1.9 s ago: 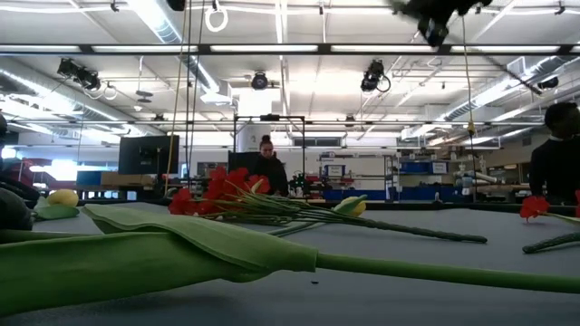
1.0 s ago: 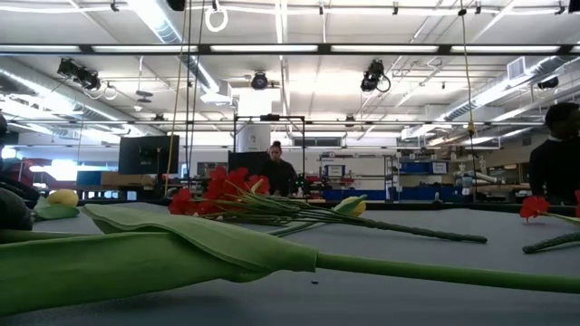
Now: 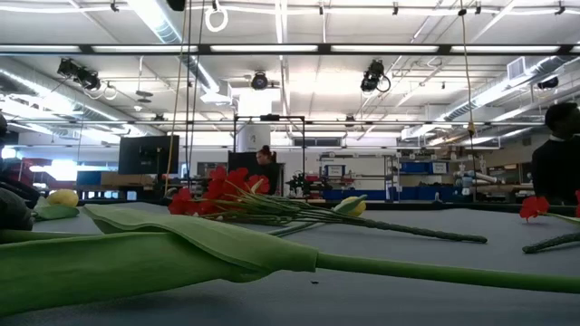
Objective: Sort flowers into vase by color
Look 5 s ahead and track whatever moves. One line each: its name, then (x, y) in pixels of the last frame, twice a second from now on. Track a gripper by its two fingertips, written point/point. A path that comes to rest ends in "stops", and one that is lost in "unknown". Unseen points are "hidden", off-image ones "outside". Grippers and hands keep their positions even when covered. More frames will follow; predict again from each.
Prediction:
robot's right gripper: outside outside outside outside outside outside (460, 1)/(423, 49) (495, 20)/(462, 70) outside outside outside

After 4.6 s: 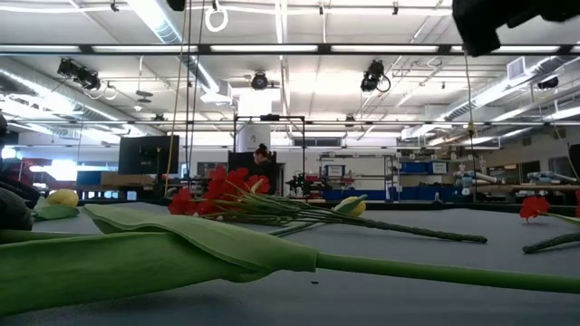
tulip with broad green leaves: (204, 256) (204, 256) (204, 256) (204, 256) (204, 256) (204, 256) (204, 256) (204, 256) (190, 162) (285, 43) (462, 5)
robot's right gripper: outside outside outside outside/(378, 22) (327, 37)/(320, 72) (265, 97)/(271, 133) (304, 176)/(300, 229) (313, 268)/(289, 286) (266, 238)/(266, 240) outside outside

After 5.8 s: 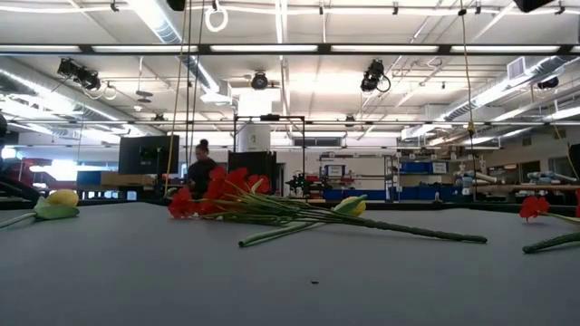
red flower bunch: (283, 208) (283, 208) (283, 208) (283, 208) (283, 208) (283, 208) (283, 208) (283, 208) (283, 208) (283, 208) (265, 191)
robot's right gripper: outside outside outside outside outside outside outside outside (298, 96)/(308, 114) (266, 176)/(282, 187) (271, 221)/(283, 227)

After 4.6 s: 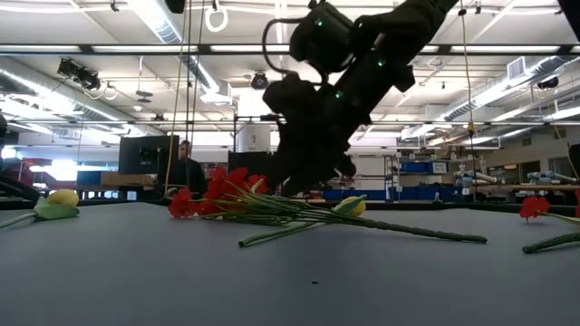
red flower bunch: (283, 208) (261, 187) (268, 92) (312, 15) (331, 3) (329, 4) (307, 5) (256, 5) hidden hidden hidden
robot's right gripper: (265, 187)/(280, 196) (274, 218)/(279, 221) (279, 90)/(280, 90) outside outside outside outside outside outside outside outside

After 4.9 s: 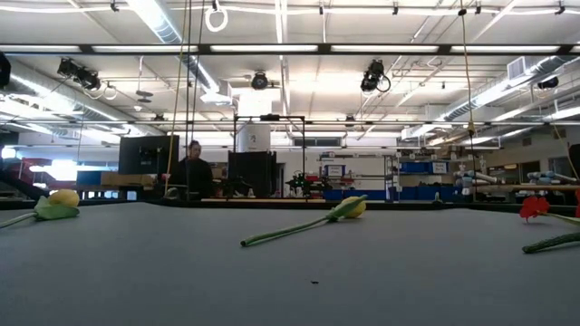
red flower bunch: (571, 224) (571, 224) (571, 224) (571, 224) (571, 224) (571, 224) (569, 224) (565, 224) (522, 185) (393, 103) (316, 37)
robot's left gripper: outside outside outside outside outside (102, 12)/outside (101, 11)/outside (123, 7)/outside (126, 16)/(127, 7) (147, 31)/(150, 18) (216, 25)/(216, 14)
robot's right gripper: outside outside outside outside (400, 84)/(428, 100) (510, 149)/(527, 164) outside/(570, 192) outside outside (314, 70)/(316, 76) (307, 49)/(308, 52)

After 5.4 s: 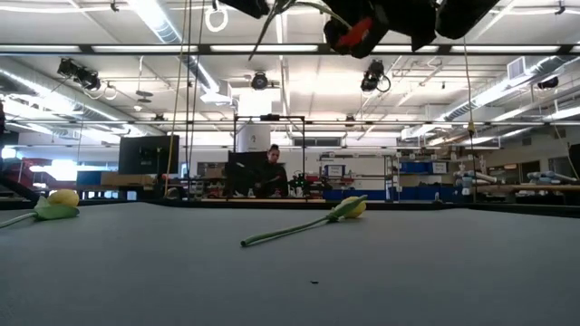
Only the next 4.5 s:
red flower bunch: (292, 5) (292, 6) (284, 9) (275, 12) (224, 7) (131, 5) (36, 4) hidden hidden hidden
robot's left gripper: (266, 12)/(259, 15) (283, 12)/(276, 16) (281, 18)/(281, 18) (270, 28)/(269, 28) (227, 8)/(227, 8) outside outside outside outside outside
robot's right gripper: outside outside outside outside outside outside outside (226, 35)/(234, 66) (223, 87)/(235, 117) (224, 79)/(235, 108)

